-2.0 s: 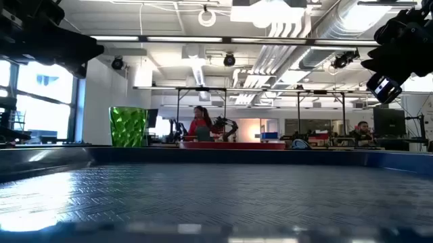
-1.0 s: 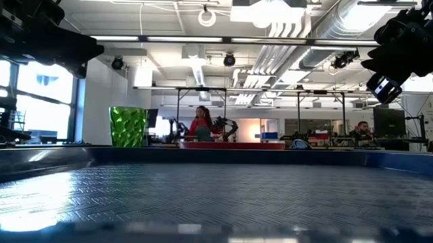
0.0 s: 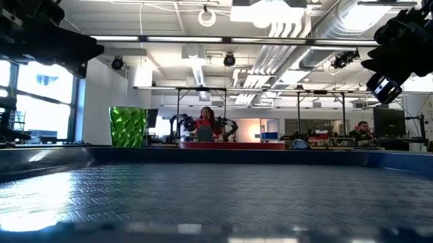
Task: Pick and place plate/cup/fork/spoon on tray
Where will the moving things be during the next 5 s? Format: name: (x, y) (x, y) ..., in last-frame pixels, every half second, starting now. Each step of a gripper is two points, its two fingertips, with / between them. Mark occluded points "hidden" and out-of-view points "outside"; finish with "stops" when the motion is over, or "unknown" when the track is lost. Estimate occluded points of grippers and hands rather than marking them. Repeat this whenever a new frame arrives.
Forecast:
robot's left gripper: (103, 49)/(97, 43) (103, 49)/(97, 43) (103, 49)/(97, 43) (103, 49)/(97, 43) (103, 49)/(97, 42) (104, 46)/(99, 36) (105, 47)/(100, 37) (110, 53)/(105, 40) (112, 18)/(108, 3) (126, 18)/(125, 7) (132, 27)/(133, 22)
robot's right gripper: (370, 56)/(365, 64) (370, 56)/(365, 64) (370, 56)/(365, 63) (370, 56)/(365, 64) (370, 56)/(365, 64) (361, 59)/(357, 66) (361, 59)/(357, 66) (361, 59)/(357, 66) (354, 62)/(351, 68) (348, 45)/(345, 52) (344, 42)/(342, 49)

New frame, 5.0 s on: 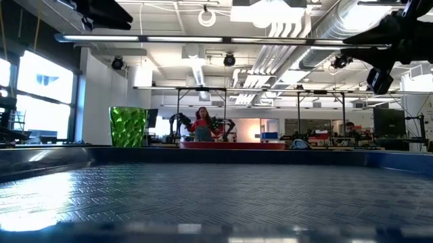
green textured cup: (128, 128) (128, 128) (128, 128) (128, 128) (128, 128) (127, 128) (129, 128) (131, 125) (140, 100) (148, 76) (146, 60)
robot's left gripper: (132, 27)/(133, 22) (136, 36)/(137, 33) (138, 73)/(139, 73) (138, 96)/(137, 97) (137, 106)/(136, 107) (135, 114)/(134, 116) (134, 115)/(134, 115) (134, 112)/(134, 112) (143, 88)/(143, 88) (150, 59)/(150, 59) (148, 41)/(148, 41)
robot's right gripper: (344, 42)/(342, 49) (343, 26)/(341, 34) (343, 27)/(340, 34) (343, 29)/(340, 36) (343, 29)/(340, 36) (343, 29)/(340, 36) (343, 29)/(340, 36) (343, 29)/(340, 36) (342, 30)/(340, 37) (341, 35)/(339, 42) (340, 39)/(338, 45)

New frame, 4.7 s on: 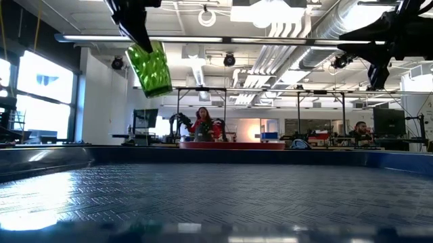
green textured cup: (150, 68) (142, 55) (133, 60) (121, 79) (113, 95) (113, 103) (114, 110) stops
robot's left gripper: (151, 51)/(151, 51) (143, 33)/(143, 33) (128, 19)/(128, 18) (107, 34)/(106, 34) (104, 69)/(103, 68) (104, 80)/(104, 79) (104, 81)/(103, 81) (106, 82)/(100, 79) (111, 77)/(104, 73) (124, 60)/(120, 55) (159, 33)/(157, 28)
robot's right gripper: (340, 38)/(338, 45) (340, 39)/(338, 45) (340, 41)/(338, 47) (338, 50)/(337, 57) (338, 53)/(338, 59) (339, 57)/(338, 64) (339, 58)/(338, 64) (339, 58)/(338, 64) (339, 58)/(338, 64) (339, 57)/(338, 64) (339, 38)/(338, 45)

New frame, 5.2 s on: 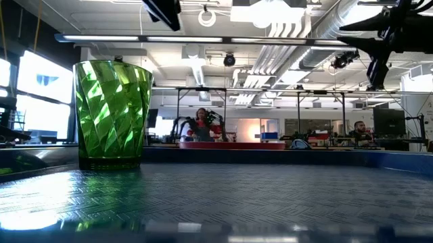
robot's left gripper: (175, 30)/(174, 26) (195, 37)/(194, 34) (193, 55)/(193, 54) (184, 66)/(183, 66) (177, 71)/(176, 71) (173, 73)/(173, 73) stops
robot's right gripper: (341, 29)/(338, 36) (348, 2)/(345, 9) (333, 2)/(333, 9) (316, 5)/(320, 13) (291, 48)/(300, 55) (275, 92)/(286, 97) (274, 125)/(285, 128) (268, 141)/(279, 144) (269, 150)/(280, 152) (273, 151)/(274, 151) (271, 138)/(271, 138)

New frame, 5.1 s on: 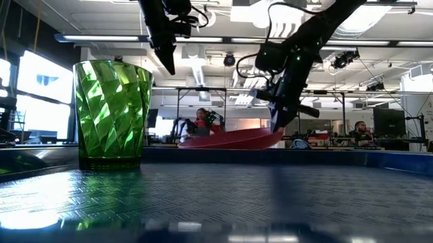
red plate: (233, 140) (235, 129) (252, 97) (269, 64) (272, 53) (272, 46) (260, 79) (251, 125) (251, 152) (257, 153) (264, 158)
robot's right gripper: (270, 134)/(270, 134) (272, 118)/(272, 118) (283, 79)/(283, 79) (305, 73)/(305, 73) (324, 78)/(324, 78) (331, 89)/(331, 89) (323, 120)/(323, 120) (322, 141)/(322, 141) (324, 149)/(324, 149) (327, 149)/(330, 151) (320, 146)/(329, 151)

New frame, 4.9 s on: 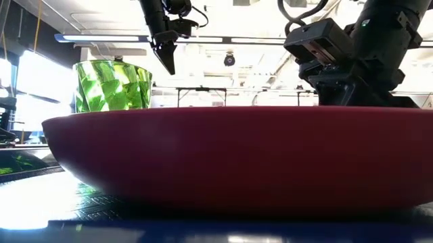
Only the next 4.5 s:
robot's right gripper: (321, 146)/(328, 151) (318, 145)/(331, 152) (311, 128)/(324, 136) (306, 87)/(317, 94) (325, 96)/(336, 98) (332, 107)/(346, 108) (335, 138)/(350, 140) (337, 146)/(351, 148) (338, 162)/(352, 163) (344, 163)/(347, 163)

